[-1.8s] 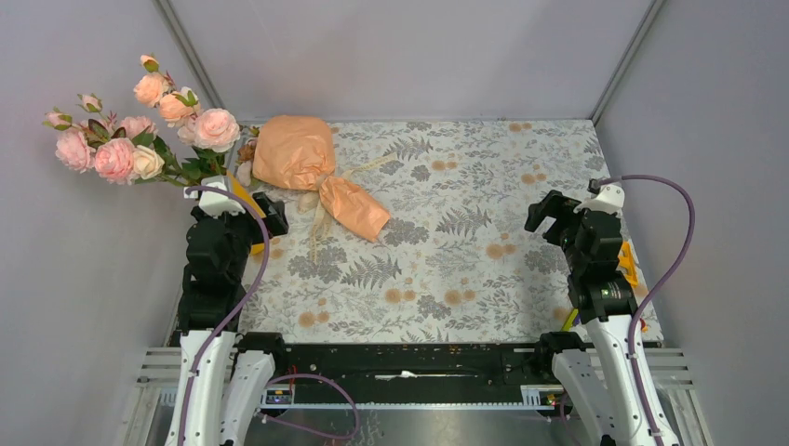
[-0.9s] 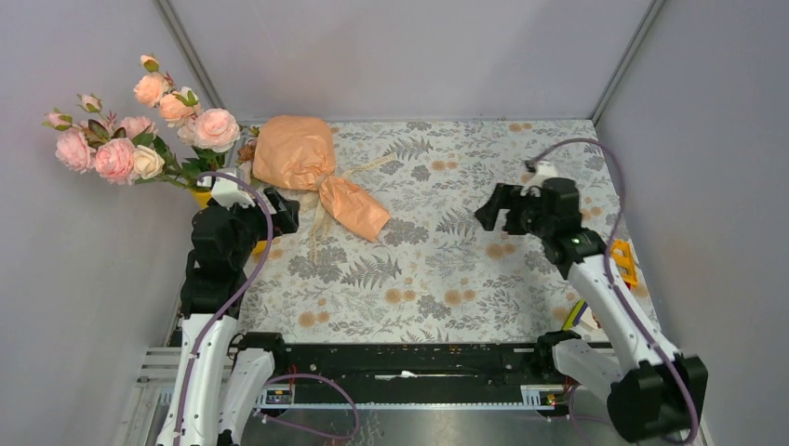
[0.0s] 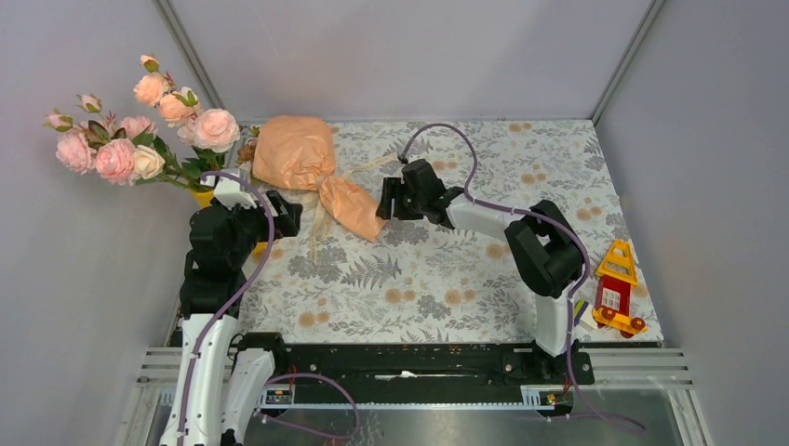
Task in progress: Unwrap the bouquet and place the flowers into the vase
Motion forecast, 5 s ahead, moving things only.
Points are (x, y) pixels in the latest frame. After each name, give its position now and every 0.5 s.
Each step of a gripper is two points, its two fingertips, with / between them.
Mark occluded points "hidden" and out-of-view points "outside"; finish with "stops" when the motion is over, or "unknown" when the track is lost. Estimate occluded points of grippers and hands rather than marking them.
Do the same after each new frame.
bouquet wrapped in peach paper: (316, 174) (316, 174) (336, 180) (368, 191) (384, 197) (391, 200) (391, 198) (391, 193) stops
robot's left gripper: (265, 207)/(301, 204) (265, 207)/(301, 204) (267, 206)/(304, 206) (289, 207)/(324, 215) stops
robot's right gripper: (378, 213)/(397, 213) (381, 217)/(387, 217) (398, 219)/(398, 219) (456, 236)/(456, 236) (466, 231)/(495, 228) (405, 221)/(427, 204) (389, 223)/(405, 206) (396, 216)/(410, 198) (398, 210)/(412, 189) (401, 212)/(413, 194) (408, 203)/(411, 199)

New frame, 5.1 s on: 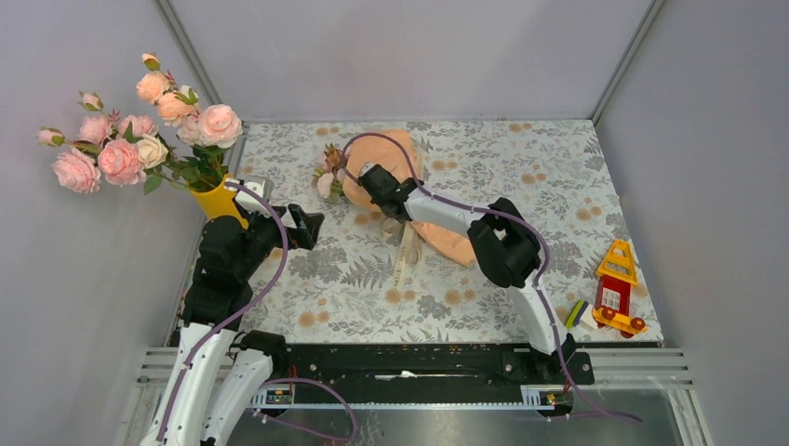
bouquet wrapped in peach paper: (397, 193) (393, 197) (398, 210) (419, 220) (420, 221) (420, 220) (424, 218) stops
robot's left gripper: (286, 207)/(322, 214) (286, 207)/(322, 214) (286, 208)/(322, 214) (286, 208)/(322, 214) (286, 208)/(322, 214) (286, 208)/(322, 214) (287, 209)/(323, 215) (295, 210)/(330, 218) (324, 205)/(359, 218) (357, 220)/(387, 239) (347, 217)/(378, 238)
robot's right gripper: (407, 207)/(410, 203) (396, 205)/(400, 204) (402, 219)/(405, 221) (424, 222)/(443, 227) (441, 215)/(467, 214) (412, 233)/(438, 228) (423, 236)/(432, 236) (423, 228)/(444, 228) (433, 226)/(453, 222) (420, 249)/(438, 245) (421, 234)/(434, 232)

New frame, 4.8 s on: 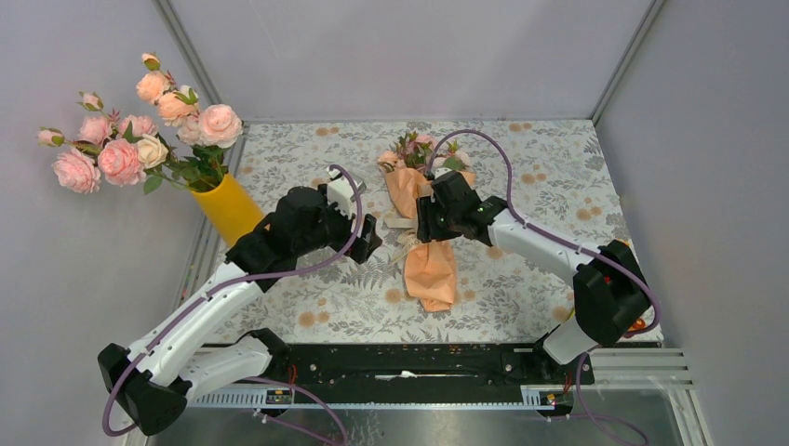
robot's left gripper: (351, 219)/(381, 240) (340, 215)/(371, 234) (349, 220)/(379, 235) (372, 252)/(395, 259) (378, 258)/(397, 266) (398, 265)/(398, 265) (412, 246)/(413, 247) (404, 249)/(425, 259) (388, 267)/(408, 270) (395, 270)/(409, 273) (398, 270)/(405, 271)
robot's right gripper: (419, 236)/(434, 233) (433, 229)/(433, 229) (436, 198)/(450, 195) (452, 214)/(478, 209) (461, 226)/(489, 222) (462, 226)/(490, 223) (453, 241)/(477, 240) (446, 257)/(465, 262) stops

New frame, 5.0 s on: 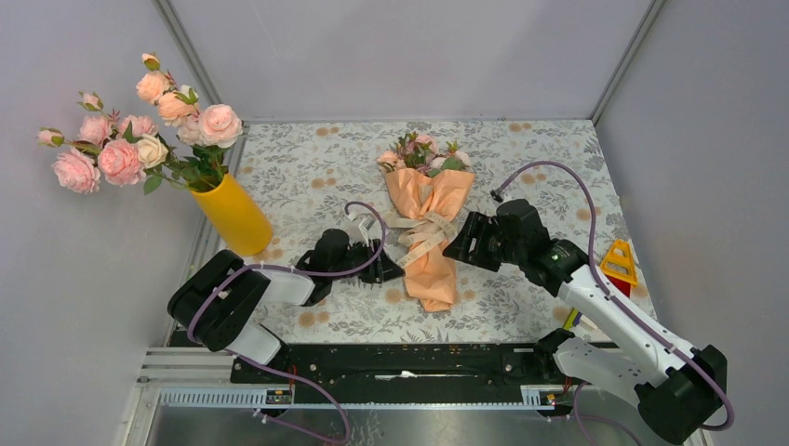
robot's left gripper: (398, 270)/(405, 271) (401, 269)/(401, 269) (409, 267)/(409, 267) (430, 263)/(430, 263) (439, 269)/(439, 269) (408, 237)/(435, 252) (405, 229)/(424, 236) (412, 231)/(427, 238) (420, 238)/(426, 241) (421, 229)/(424, 230) (411, 237)/(412, 238)
robot's right gripper: (444, 252)/(462, 258) (440, 256)/(459, 261) (431, 251)/(452, 258) (420, 251)/(440, 260) (429, 257)/(431, 258) (447, 250)/(447, 250) (456, 260)/(456, 260) stops

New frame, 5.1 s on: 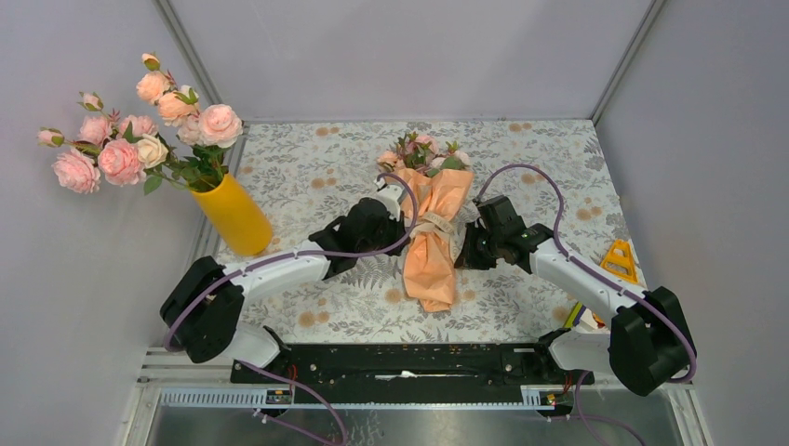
robot's left gripper: (408, 238)/(410, 239) (393, 234)/(414, 238) (397, 253)/(417, 253) (404, 252)/(418, 251) (402, 248)/(416, 246) (409, 242)/(410, 242) (440, 219)/(442, 220) (430, 211)/(454, 225) (373, 208)/(402, 221) (371, 214)/(398, 228) (382, 213)/(403, 229)

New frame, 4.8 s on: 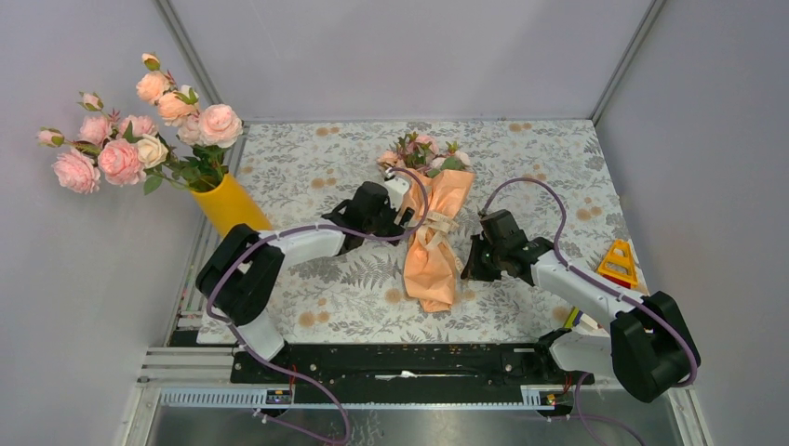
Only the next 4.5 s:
robot's left gripper: (379, 213)/(403, 229) (389, 214)/(404, 225) (402, 220)/(404, 222) (401, 234)/(402, 234) (393, 227)/(407, 235) (382, 229)/(402, 241) (385, 229)/(401, 240) (393, 236)/(394, 236) (399, 235)/(400, 235) (397, 251)/(398, 251)

